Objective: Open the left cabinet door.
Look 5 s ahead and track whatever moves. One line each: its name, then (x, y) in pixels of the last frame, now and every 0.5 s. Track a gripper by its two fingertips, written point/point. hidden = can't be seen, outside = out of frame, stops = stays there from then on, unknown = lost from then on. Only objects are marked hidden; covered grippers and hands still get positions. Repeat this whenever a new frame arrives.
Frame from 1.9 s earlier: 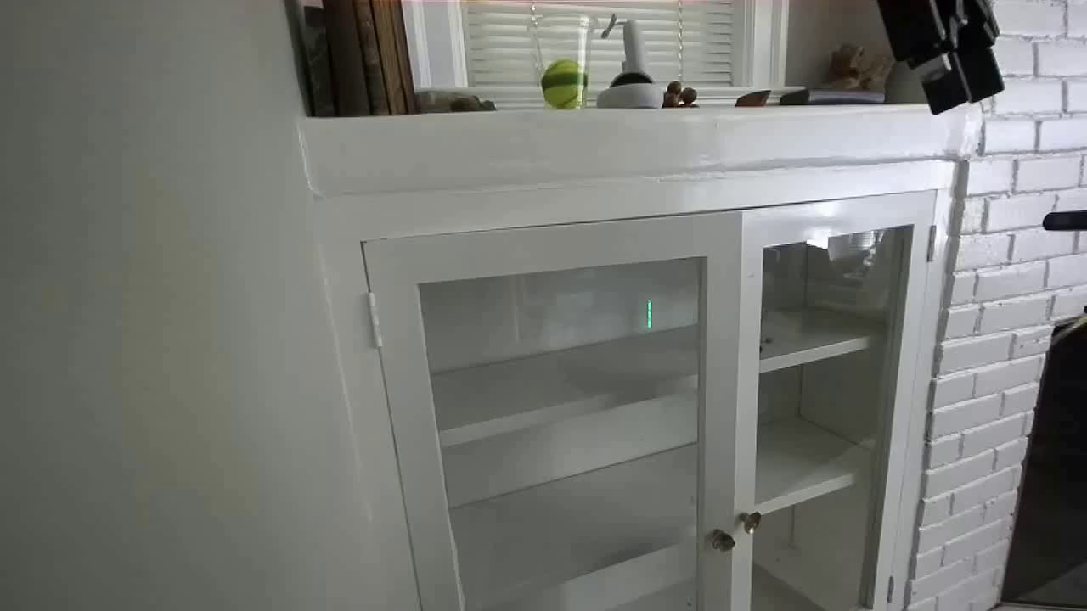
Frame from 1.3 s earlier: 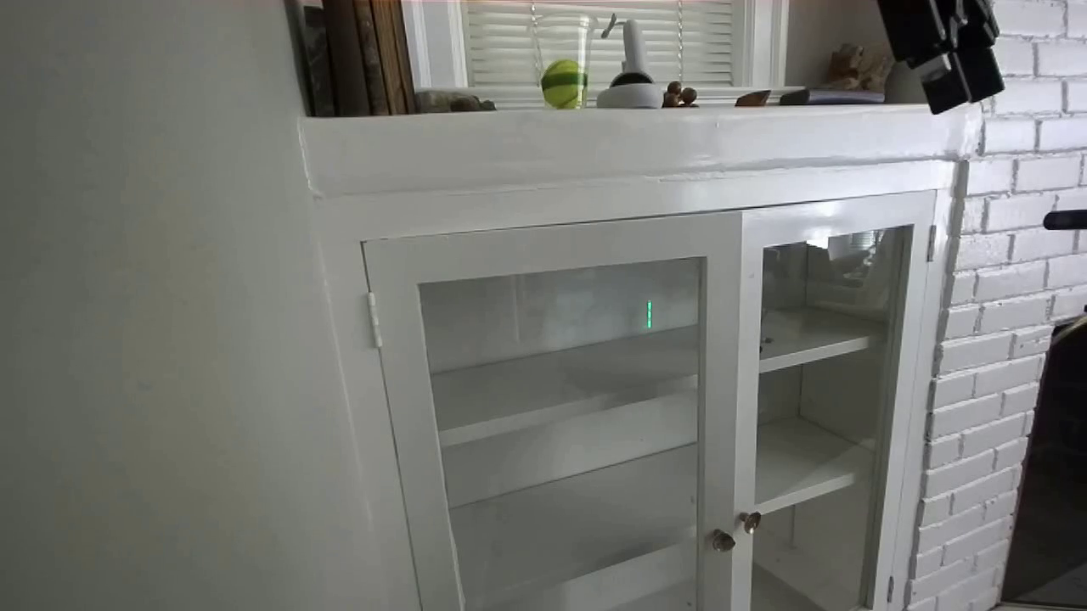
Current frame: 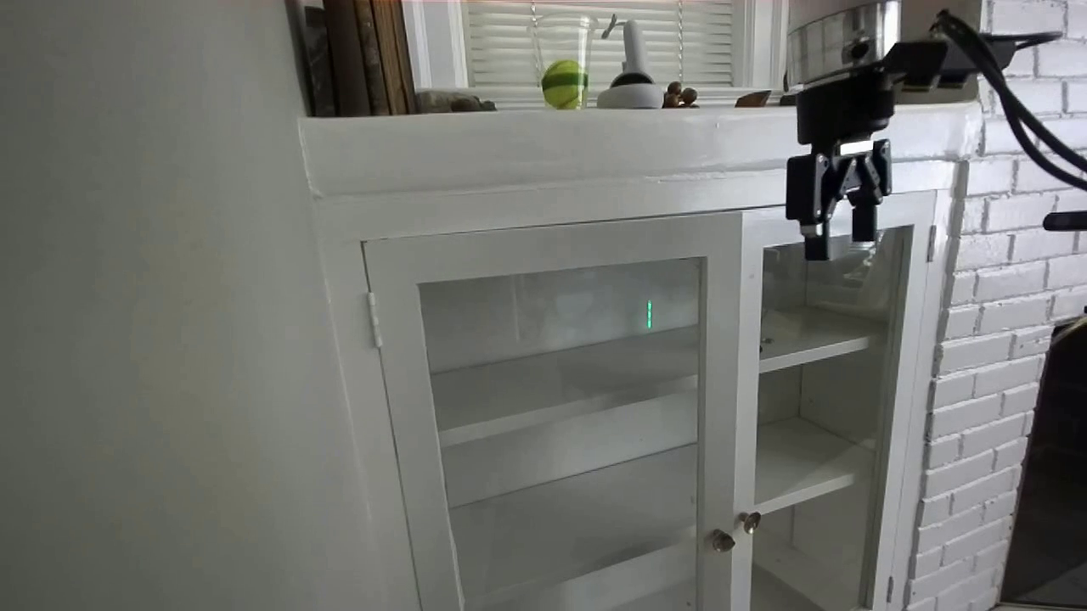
gripper: (861, 241)/(817, 259) (817, 327)/(771, 344) (803, 352)/(758, 369) (783, 363)/(738, 377) (780, 428)/(735, 444) (779, 465)/(733, 481) (770, 496)/(724, 513) (773, 513)/(727, 530) (770, 515)/(726, 534) (767, 517)/(722, 536) (763, 527)/(720, 546)

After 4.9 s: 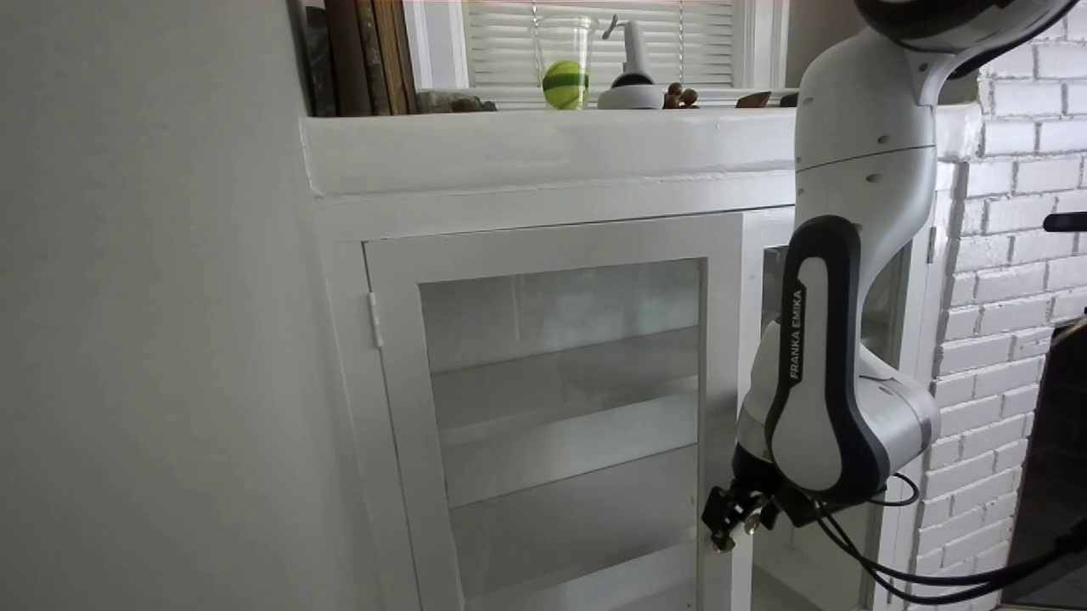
gripper: (763, 525)/(719, 544) (759, 529)/(720, 546) (752, 530)/(714, 545) (741, 540)/(714, 551) (740, 546)/(719, 555) (735, 538)/(714, 545) (730, 542)/(730, 542) (723, 564)/(722, 564) (687, 599)/(687, 599) (687, 599)/(679, 603) (741, 607)/outside

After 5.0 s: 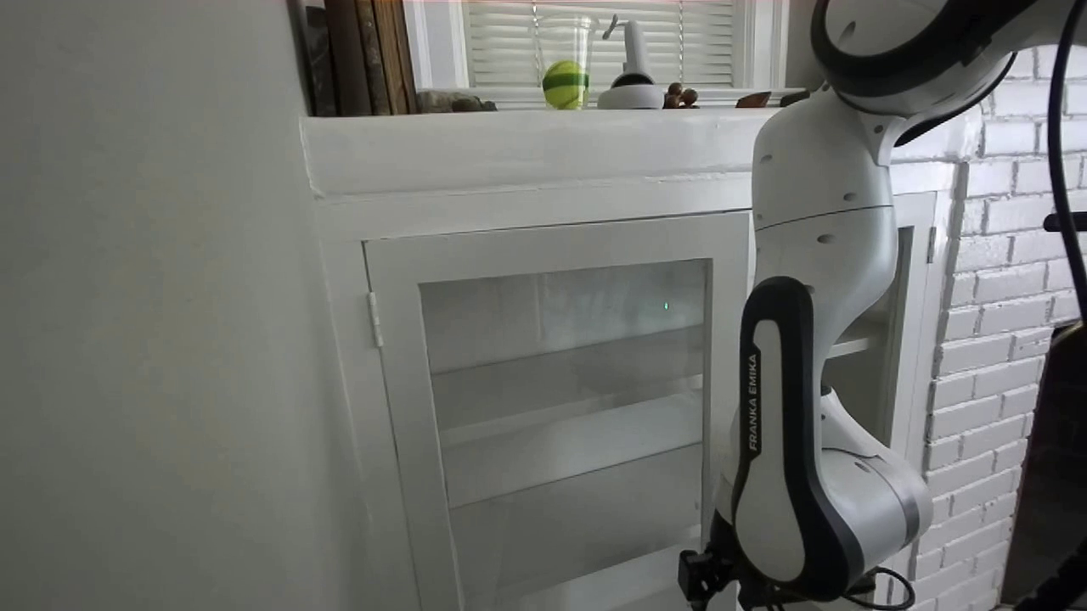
gripper: (741, 607)/outside (782, 596)/(720, 599) (780, 555)/(720, 555) (777, 547)/(720, 549) (778, 547)/(721, 549) (766, 545)/(719, 547) (757, 550)/(712, 552) (745, 565)/(721, 566) (742, 567)/(721, 568) (742, 568)/(721, 569) (748, 579)/(727, 580)

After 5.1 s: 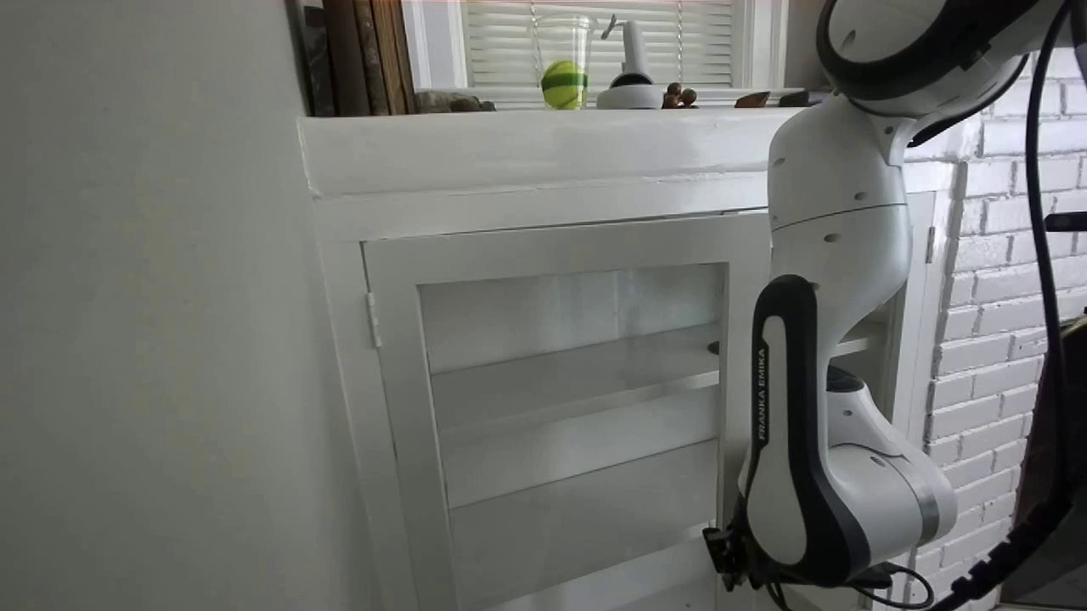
white glass-paned cabinet door: (576, 424) (585, 426) (597, 428) stops
gripper: (751, 586)/(728, 585) outside/(737, 609) outside outside outside outside outside/(550, 601) (627, 531)/(551, 519) (565, 485)/(482, 462) (551, 493)/(457, 469) (541, 472)/(442, 447)

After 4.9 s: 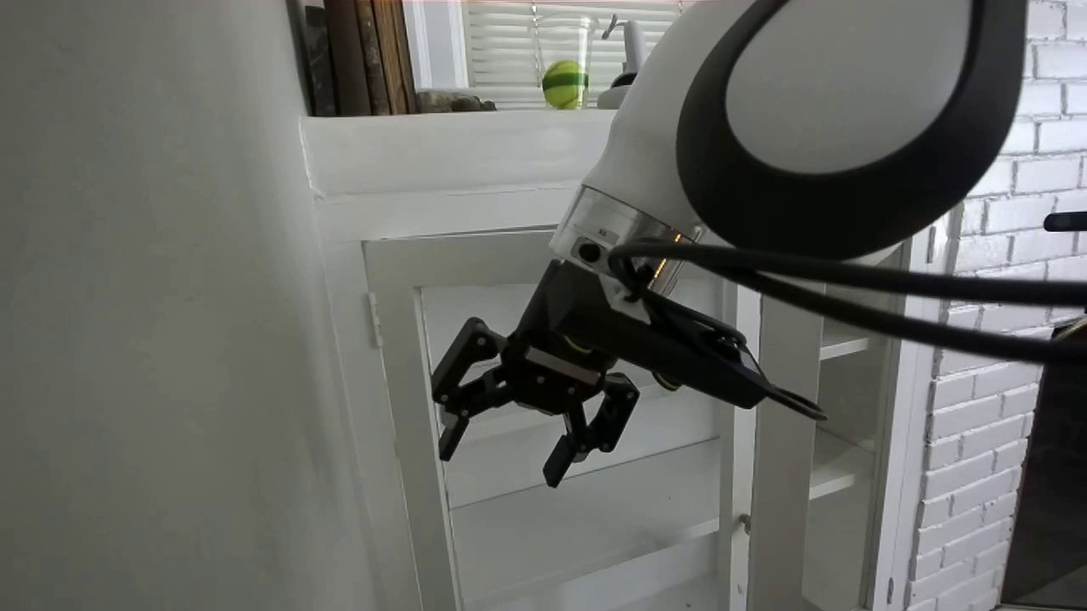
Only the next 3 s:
gripper: (545, 479)/(447, 454) (526, 451)/(424, 426) (544, 440)/(433, 421) (584, 389)/(471, 393) (679, 271)/(561, 286) (788, 152)/(664, 166) (870, 86)/(750, 108)

